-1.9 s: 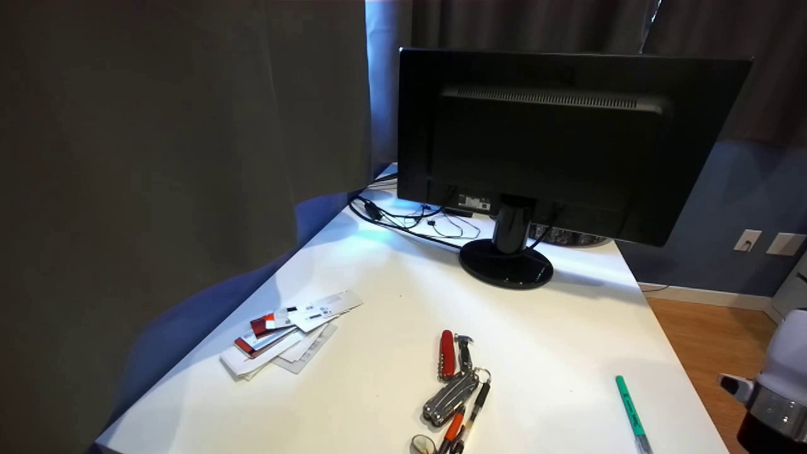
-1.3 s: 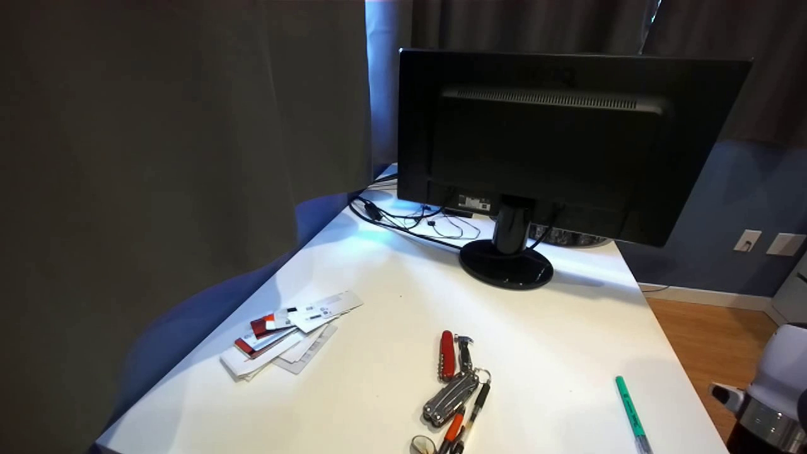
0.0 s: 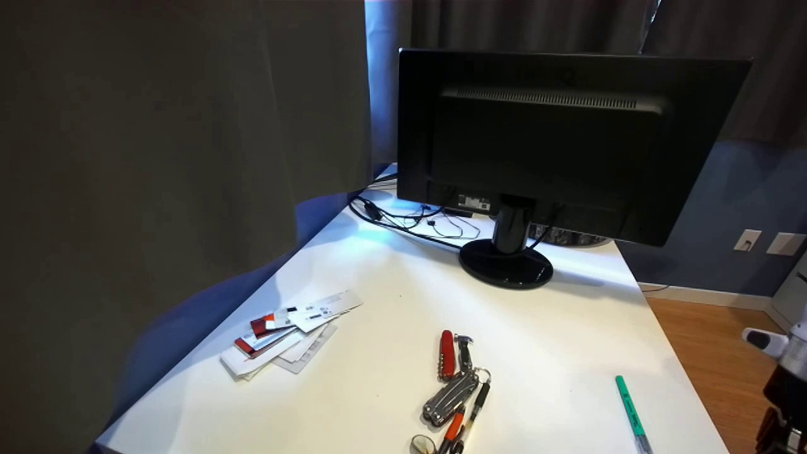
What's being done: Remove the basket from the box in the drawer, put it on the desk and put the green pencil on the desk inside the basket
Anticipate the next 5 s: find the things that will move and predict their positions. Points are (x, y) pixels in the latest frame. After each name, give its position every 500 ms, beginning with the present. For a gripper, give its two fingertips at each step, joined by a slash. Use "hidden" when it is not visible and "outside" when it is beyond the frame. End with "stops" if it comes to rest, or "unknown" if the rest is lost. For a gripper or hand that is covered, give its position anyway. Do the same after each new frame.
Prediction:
wire mesh basket: hidden (775, 451) (778, 431) (781, 409) (750, 340) (731, 308) (717, 310) (691, 322) (662, 321) (647, 323) (644, 324)
gripper: outside (779, 424)/(780, 427) (806, 388)/(806, 390) (800, 376)/(800, 379) (767, 297)/(766, 299) (741, 273)/(739, 274) (740, 279)/(737, 279) (707, 297)/(704, 296) (682, 300)/(678, 300) (671, 298)/(664, 297) (690, 265)/(664, 263)

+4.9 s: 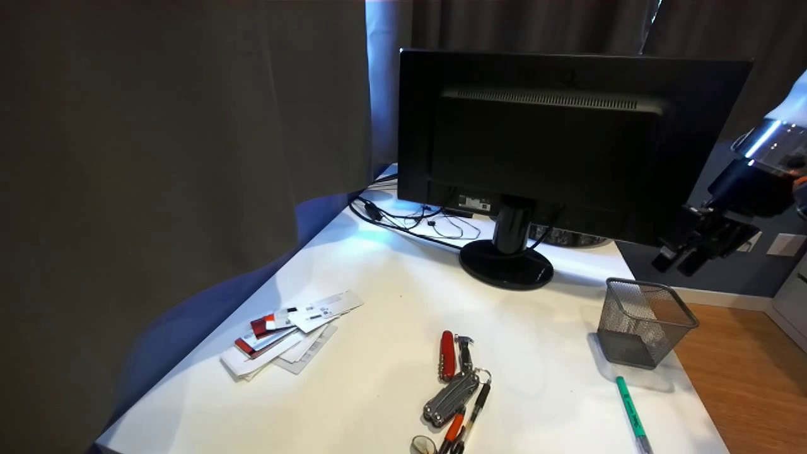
green pencil: (634, 420) (634, 420) (634, 420) (634, 420) (634, 420) (634, 420) (634, 420) (634, 420) (643, 416) (666, 407) (705, 378)
gripper: (684, 271)/(660, 268) (714, 259)/(685, 262) (714, 268)/(685, 271) (715, 354)/(678, 360) (689, 388)/(645, 392) (683, 388)/(638, 391) (676, 383)/(626, 380) (650, 392)/(613, 391) (629, 388)/(620, 388) (638, 373)/(632, 373) (668, 345)/(662, 346)

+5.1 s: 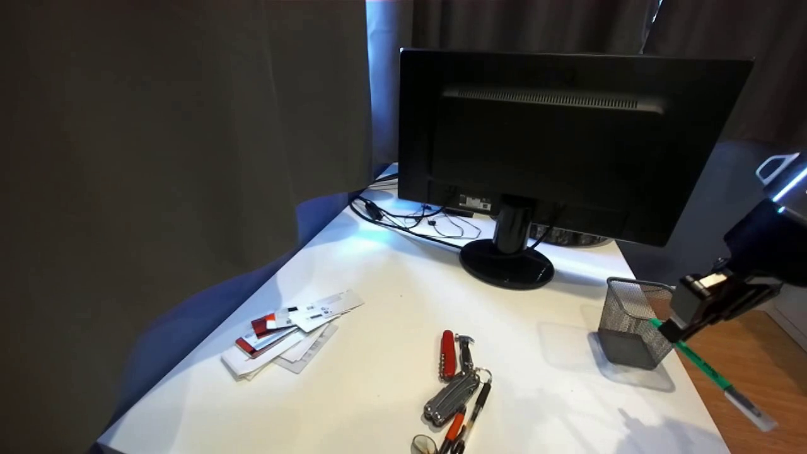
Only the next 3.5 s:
green pencil: (711, 373) (694, 294) (661, 279) (639, 276) (629, 292) (632, 322) stops
gripper: (670, 335)/(665, 336) (663, 260)/(658, 260) (639, 251)/(634, 251) (618, 241)/(614, 242) (607, 253)/(602, 254) (618, 250)/(595, 256) (648, 230)/(610, 241) (687, 228)/(642, 237)

